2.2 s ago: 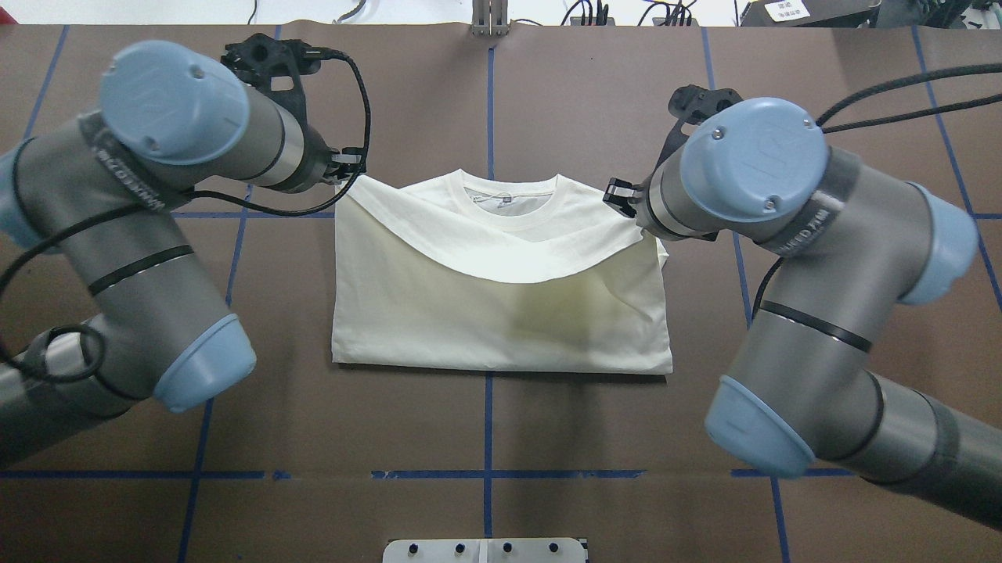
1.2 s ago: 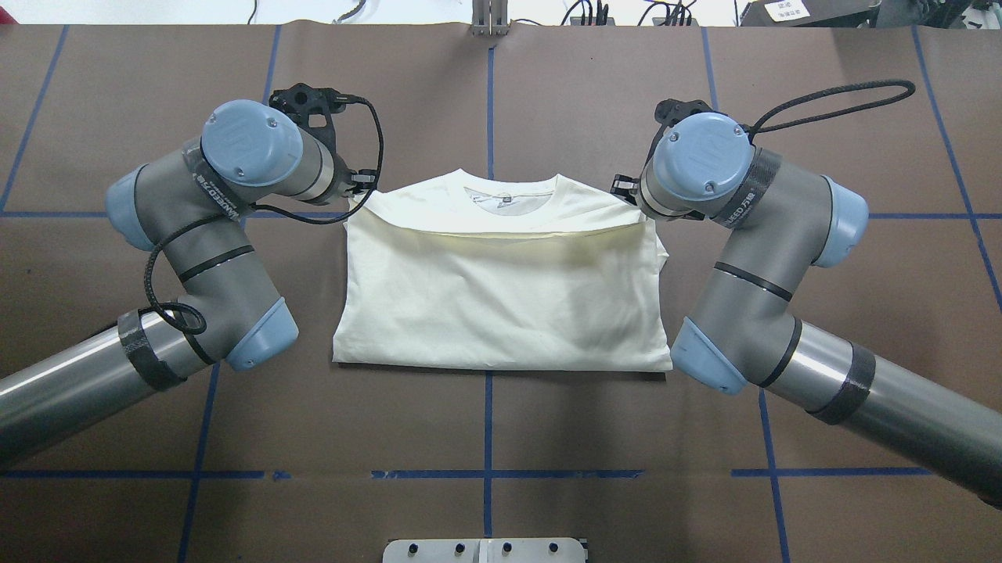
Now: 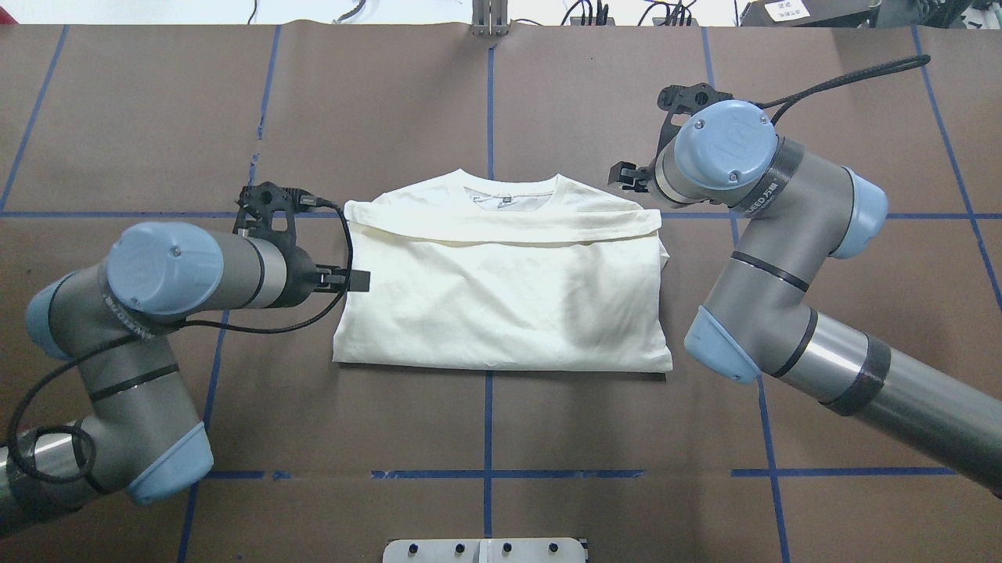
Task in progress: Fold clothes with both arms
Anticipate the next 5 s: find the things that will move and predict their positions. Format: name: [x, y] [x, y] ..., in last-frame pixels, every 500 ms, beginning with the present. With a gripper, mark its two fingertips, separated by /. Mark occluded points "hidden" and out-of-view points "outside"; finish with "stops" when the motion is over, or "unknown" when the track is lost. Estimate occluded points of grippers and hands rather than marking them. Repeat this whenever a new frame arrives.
cream T-shirt: [501, 281] [501, 281] [500, 281] [494, 274] [487, 268] [462, 244] [435, 217] stops
robot's left gripper: [310, 272]/[364, 277] [326, 337]/[365, 338] [338, 349]/[365, 349] [357, 356]/[357, 356] [321, 289]/[322, 289] [307, 154]/[308, 154] [337, 96]/[338, 96] [306, 96]/[346, 103] [279, 113]/[329, 121] stops
robot's right gripper: [628, 188]/[687, 197] [626, 186]/[684, 196] [627, 186]/[685, 196] [628, 188]/[686, 197] [628, 189]/[686, 198] [625, 189]/[683, 198] [615, 190]/[674, 200] [591, 196]/[649, 208] [520, 210]/[567, 224] [518, 228]/[554, 238] [522, 242]/[550, 249]

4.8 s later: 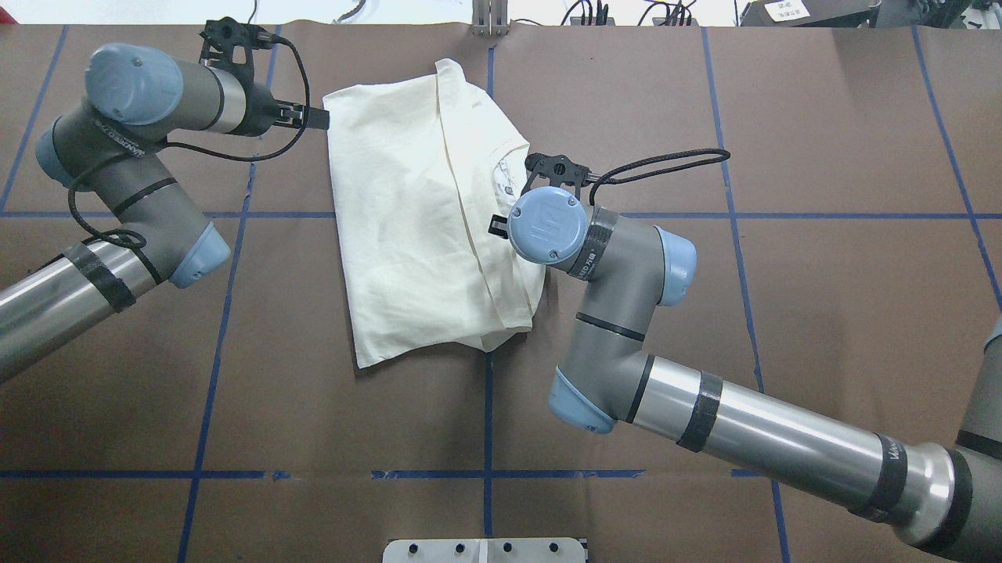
cream T-shirt: [435, 217] [435, 217] [438, 219] [471, 236] [484, 247] [498, 258] [507, 266] stops
robot's right gripper: [522, 238]/[550, 246] [529, 244]/[543, 248] [546, 244]/[546, 244] [587, 273]/[587, 273] [611, 310]/[611, 310] [599, 318]/[612, 320] [553, 359]/[607, 354] [541, 396]/[589, 376] [543, 404]/[582, 382] [547, 413]/[579, 392] [556, 404]/[572, 394]

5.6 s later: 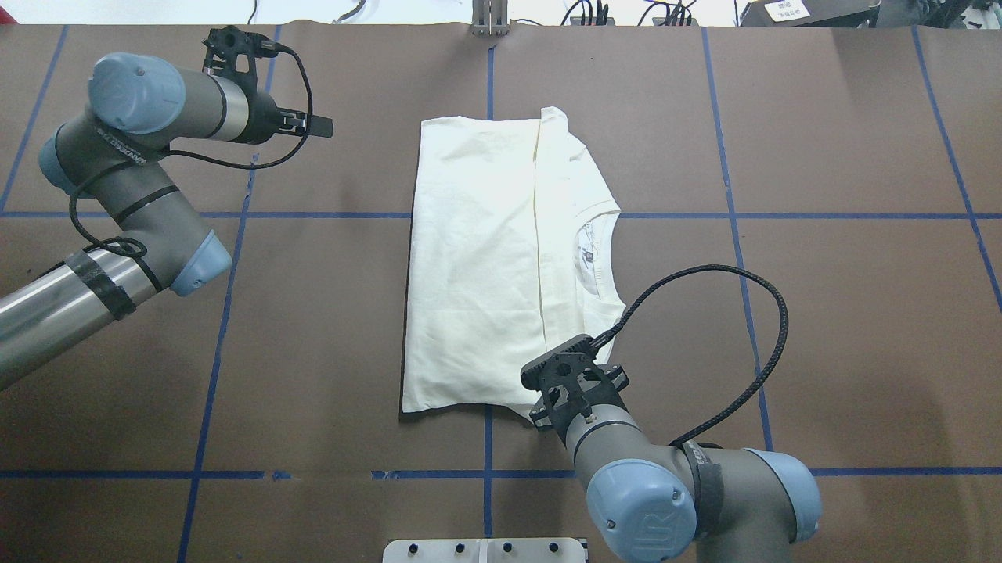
robot's left gripper: [282, 123]/[330, 131] [282, 124]/[330, 132] [282, 127]/[331, 135] [286, 127]/[335, 134] [319, 189]/[367, 187] [343, 317]/[390, 308] [386, 391]/[422, 370] [403, 409]/[440, 387] [399, 412]/[436, 390] [404, 415]/[440, 394] [409, 415]/[443, 395]
robot's right gripper: [565, 375]/[566, 374] [607, 379]/[608, 379] [618, 410]/[619, 410] [590, 402]/[620, 404] [564, 362]/[622, 375] [570, 339]/[626, 358] [573, 333]/[628, 354] stops

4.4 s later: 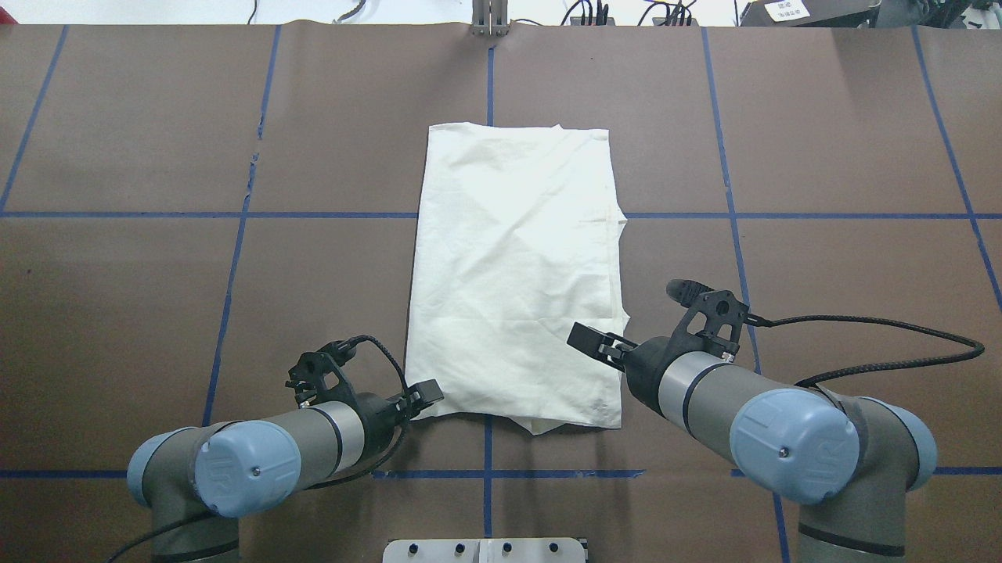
robot's left gripper: [401, 414]/[438, 392] [407, 416]/[443, 395] [412, 411]/[442, 393] [419, 406]/[437, 396] [429, 401]/[430, 400] stops
robot's right gripper: [576, 331]/[631, 352] [578, 331]/[633, 353] [578, 331]/[633, 353] [579, 334]/[633, 356] [574, 352]/[620, 381] [565, 386]/[606, 418] [569, 393]/[612, 425] [570, 394]/[613, 425] [561, 391]/[602, 421] [563, 385]/[594, 410] [569, 388]/[577, 395]

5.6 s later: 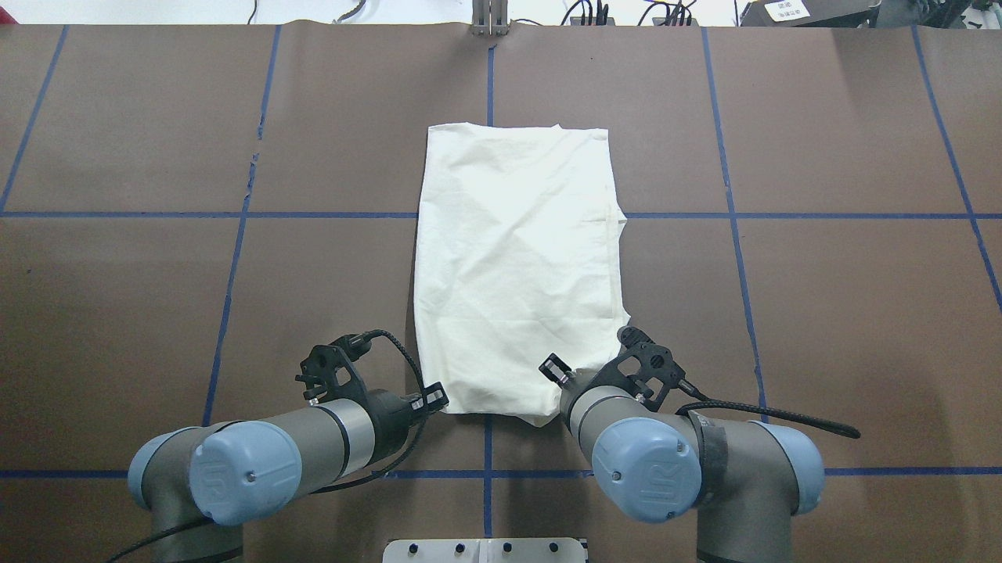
cream T-shirt: [520, 274] [503, 307] [488, 329] [483, 316] [484, 312] stops
robot's left gripper: [441, 399]/[443, 398] [426, 414]/[427, 413] [405, 417]/[406, 416] [399, 321]/[401, 321] [390, 274]/[392, 274] [403, 267]/[405, 266] [403, 267]/[407, 266] [373, 249]/[418, 246] [357, 241]/[417, 240] stops
robot's right gripper: [567, 376]/[568, 377] [576, 398]/[577, 399] [570, 396]/[570, 397] [554, 302]/[555, 302] [540, 264]/[540, 265] [547, 265]/[548, 266] [552, 256]/[558, 260] [523, 238]/[571, 262] [497, 285]/[554, 296] [505, 293]/[562, 296] [537, 224]/[590, 228]

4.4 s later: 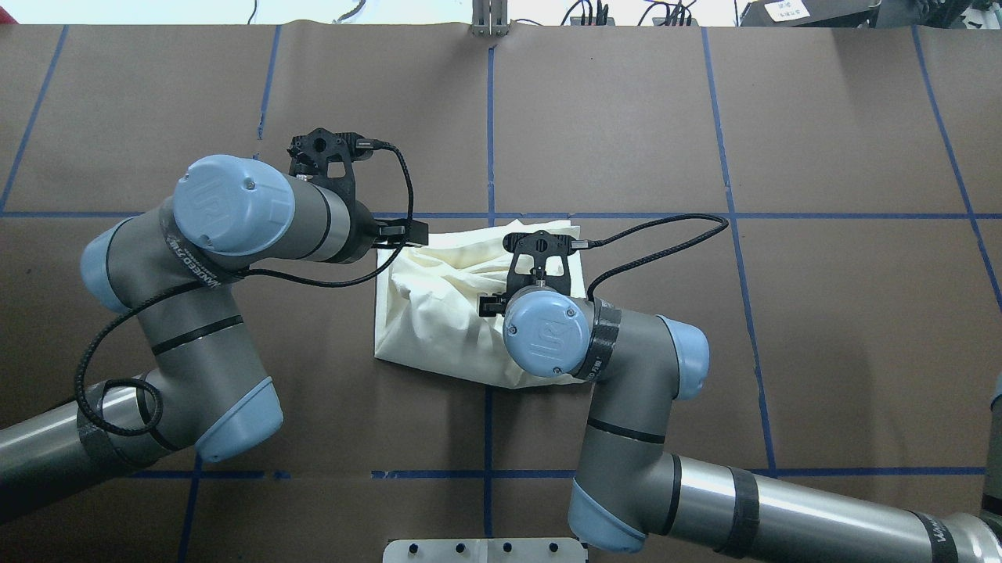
robot's left gripper: [357, 241]/[417, 240] [357, 242]/[417, 241] [358, 245]/[417, 244] [364, 257]/[415, 266] [375, 271]/[414, 301] [365, 290]/[393, 326] [385, 311]/[407, 352] [410, 327]/[429, 364] [411, 333]/[425, 361] [407, 351]/[407, 351] [394, 365]/[395, 365]
robot's right gripper: [501, 300]/[558, 303] [525, 242]/[579, 247] [548, 192]/[602, 198] [543, 181]/[598, 188] [544, 180]/[599, 187] [546, 181]/[601, 188] [548, 181]/[603, 188] stops

